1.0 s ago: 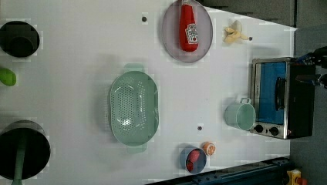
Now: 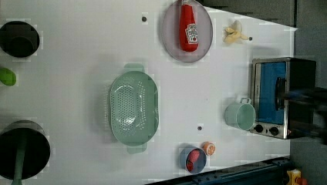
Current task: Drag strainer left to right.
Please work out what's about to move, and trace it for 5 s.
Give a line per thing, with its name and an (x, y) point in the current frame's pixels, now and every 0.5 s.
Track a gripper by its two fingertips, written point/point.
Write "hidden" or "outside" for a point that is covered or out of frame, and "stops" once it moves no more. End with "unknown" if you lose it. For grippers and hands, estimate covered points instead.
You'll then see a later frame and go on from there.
green plastic strainer: (133, 108) (133, 108) (133, 108) (135, 108) (136, 107) (141, 107) (150, 107) (165, 103) (178, 101) (193, 100) (202, 99)
black robot gripper: (278, 96)/(288, 126) (160, 116)/(177, 142) (141, 105)/(149, 133) (141, 95)/(146, 120) (141, 89)/(144, 113) (145, 93)/(148, 117) (156, 93)/(160, 117) (171, 89)/(174, 112) (184, 86)/(185, 109) (197, 85)/(200, 107) (206, 85)/(208, 107)

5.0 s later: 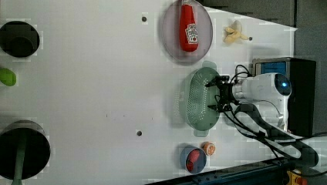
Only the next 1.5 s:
green plastic strainer: (202, 99) (209, 99) (217, 100) (221, 100)
black robot gripper: (205, 85)/(207, 107) (214, 87)/(218, 108) (224, 88)/(229, 109) (229, 89)/(235, 109)

